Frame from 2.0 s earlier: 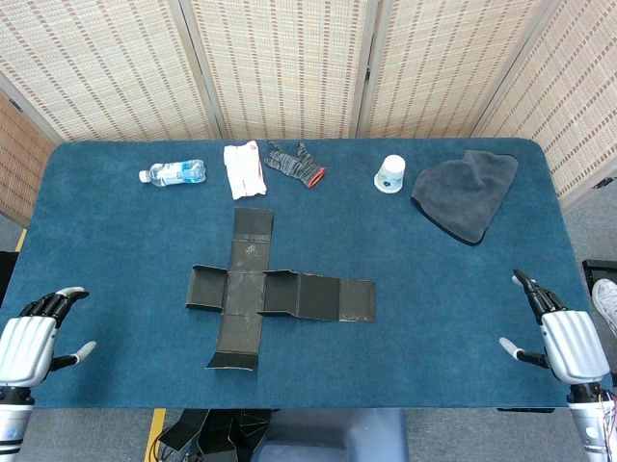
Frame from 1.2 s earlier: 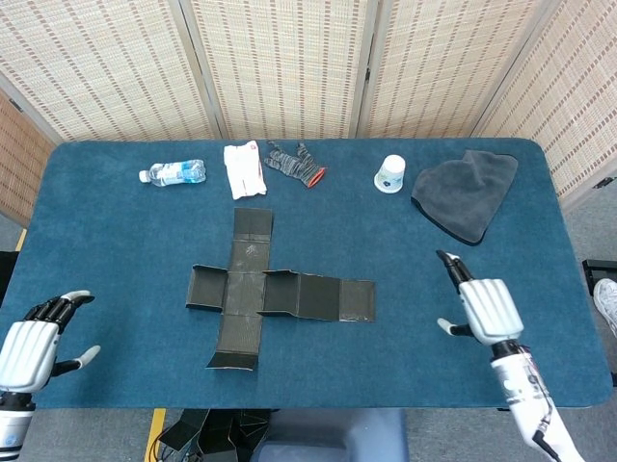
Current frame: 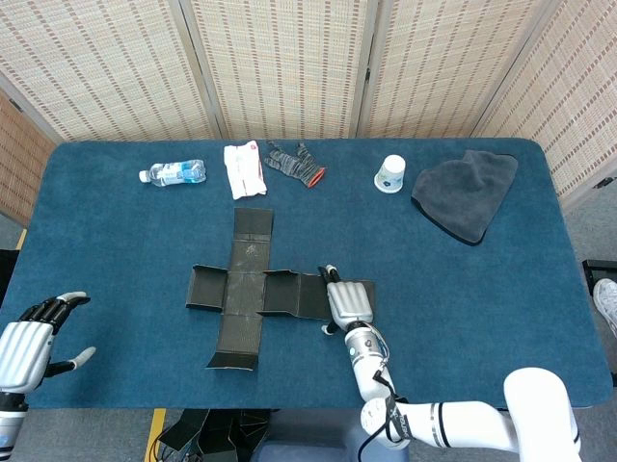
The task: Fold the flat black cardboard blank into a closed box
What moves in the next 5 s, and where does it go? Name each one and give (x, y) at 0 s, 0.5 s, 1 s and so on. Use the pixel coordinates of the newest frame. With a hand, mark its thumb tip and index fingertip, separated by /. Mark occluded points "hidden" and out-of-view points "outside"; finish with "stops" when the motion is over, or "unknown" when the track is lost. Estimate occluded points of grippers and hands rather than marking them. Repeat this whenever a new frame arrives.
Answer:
black cardboard box blank: (265, 290) (265, 290) (265, 290) (265, 290) (265, 289) (264, 291) (266, 297) (267, 300) (268, 301) (270, 303) (274, 306)
left robot hand: (94, 349)/(86, 295) (91, 349)/(82, 295) (90, 349)/(80, 295) (88, 349)/(79, 295) (91, 345)/(82, 292) (114, 323)/(112, 279) (152, 311)/(165, 258) (173, 312)/(192, 254) (183, 310)/(205, 256) (204, 321)/(225, 261) (222, 325)/(238, 261)
right robot hand: (323, 328)/(328, 267) (317, 327)/(321, 268) (316, 325)/(319, 269) (316, 323)/(319, 268) (315, 320)/(318, 267) (314, 318)/(316, 265) (319, 320)/(317, 266) (320, 322)/(317, 268) (320, 322)/(317, 268) (316, 322)/(312, 269) (313, 319)/(300, 265)

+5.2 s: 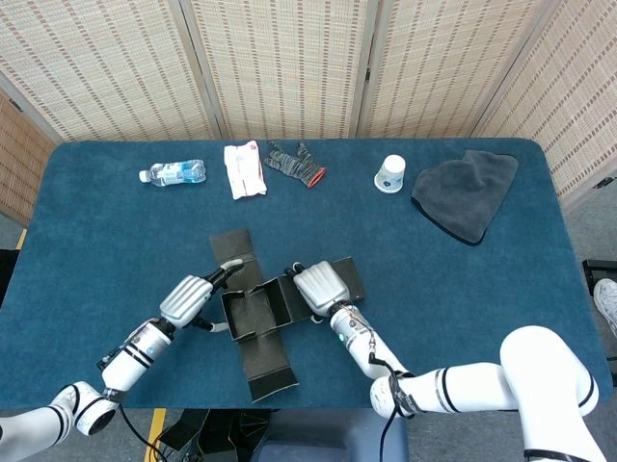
black cardboard box blank: (276, 308) (273, 311) (268, 312) (265, 309) (263, 308) (263, 308) (260, 311) (252, 306) (245, 285) (239, 262) (245, 260)
left robot hand: (228, 325)/(242, 261) (233, 337)/(246, 272) (235, 347)/(248, 280) (238, 351)/(249, 284) (240, 355)/(247, 289) (241, 355)/(246, 293) (239, 354)/(242, 295) (230, 347)/(231, 290) (220, 329)/(215, 272) (213, 307)/(205, 252) (221, 304)/(213, 249)
right robot hand: (312, 318)/(295, 264) (307, 316)/(277, 267) (297, 314)/(264, 267) (290, 315)/(255, 267) (287, 316)/(250, 268) (287, 313)/(251, 265) (289, 308)/(251, 258) (300, 299)/(262, 239) (328, 296)/(301, 227) (348, 299)/(330, 233) (328, 301)/(312, 230)

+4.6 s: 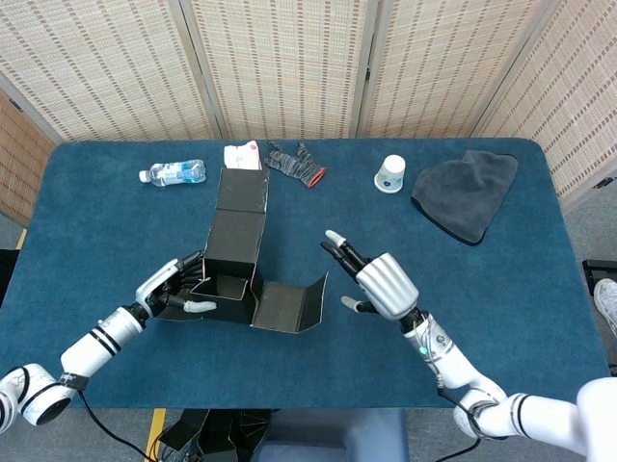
black cardboard box blank: (242, 260) (246, 260) (247, 263) (245, 271) (250, 275) (255, 277) (255, 279) (254, 283) (253, 285) stops
left robot hand: (216, 305)/(207, 250) (222, 304)/(214, 249) (226, 307)/(219, 252) (232, 318)/(222, 264) (238, 324)/(227, 270) (243, 327)/(233, 271) (245, 328)/(236, 271) (244, 331)/(238, 274) (243, 333)/(238, 276) stops
right robot hand: (342, 298)/(326, 232) (325, 301)/(308, 229) (311, 305)/(299, 229) (307, 303)/(292, 231) (308, 302)/(294, 235) (308, 303)/(296, 241) (297, 305)/(279, 248) (295, 309)/(266, 263) (294, 314)/(258, 275) (292, 319)/(253, 285) (289, 322)/(254, 292)

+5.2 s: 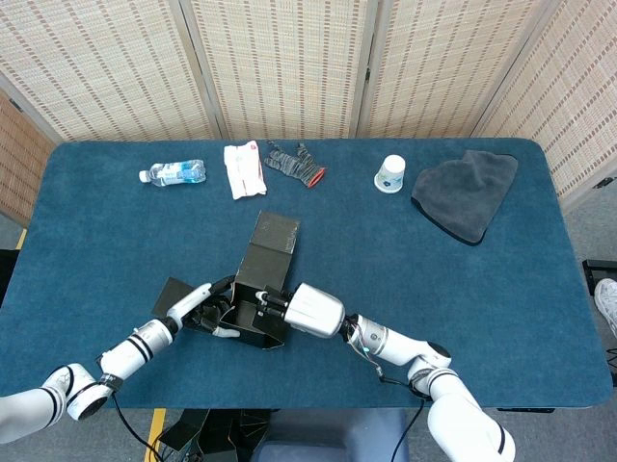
left robot hand: (239, 334)/(237, 276) (238, 333)/(235, 275) (238, 332)/(235, 275) (237, 334)/(234, 278) (237, 337)/(234, 280) (238, 342)/(235, 284) (236, 344)/(234, 286) (237, 346)/(235, 289) (237, 346)/(237, 288) (238, 345)/(243, 287) (240, 340)/(244, 283)
right robot hand: (288, 322)/(256, 295) (288, 323)/(260, 296) (285, 323)/(255, 295) (282, 320)/(252, 295) (281, 321)/(251, 296) (277, 322)/(252, 300) (276, 325)/(253, 307) (277, 326)/(255, 310) (277, 327)/(256, 311) (281, 328)/(261, 311) (283, 329)/(258, 309)

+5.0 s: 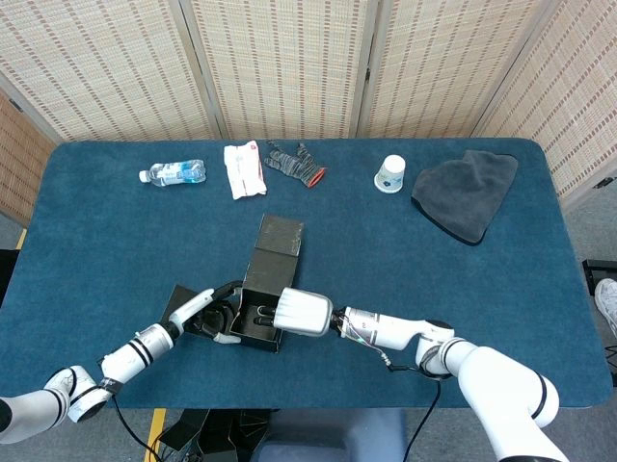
black cardboard box blank: (255, 290) (258, 288) (260, 289) (261, 288) (259, 286) (259, 287) (259, 287) (251, 282) (242, 287) stops
left robot hand: (240, 340)/(244, 283) (238, 339)/(248, 283) (237, 340)/(247, 284) (237, 338)/(245, 280) (228, 334)/(231, 270) (209, 328)/(206, 259) (197, 330)/(192, 259) (188, 326)/(180, 256) (187, 323)/(178, 254) (191, 327)/(184, 257) (185, 327)/(177, 256)
right robot hand: (283, 329)/(258, 309) (282, 335)/(265, 320) (281, 335)/(261, 318) (289, 328)/(255, 301) (312, 331)/(279, 286) (329, 352)/(321, 281) (308, 336)/(308, 278) (282, 301)/(284, 244) (273, 307)/(269, 245) (320, 329)/(315, 267) (311, 339)/(303, 279)

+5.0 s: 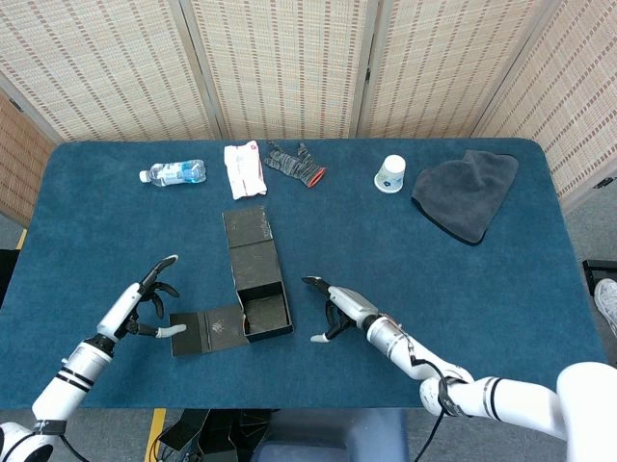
black cardboard box blank: (245, 288) (245, 288) (244, 284) (259, 261) (284, 237) (288, 233) (282, 239) (281, 240) (284, 243) (282, 247) (278, 248)
left robot hand: (185, 327)/(177, 256) (182, 324)/(173, 253) (176, 320)/(166, 250) (159, 303)/(141, 232) (154, 285)/(124, 217) (183, 279)/(151, 208) (208, 282)/(180, 197) (218, 280)/(186, 193) (227, 275)/(209, 204) (235, 278)/(227, 212) (237, 284)/(243, 221)
right robot hand: (311, 339)/(303, 279) (293, 338)/(284, 279) (281, 329)/(280, 278) (288, 311)/(300, 260) (314, 294)/(333, 246) (319, 291)/(341, 245) (313, 298)/(334, 250) (308, 299)/(329, 251) (304, 304)/(323, 255) (300, 307)/(317, 257) (298, 309)/(311, 256)

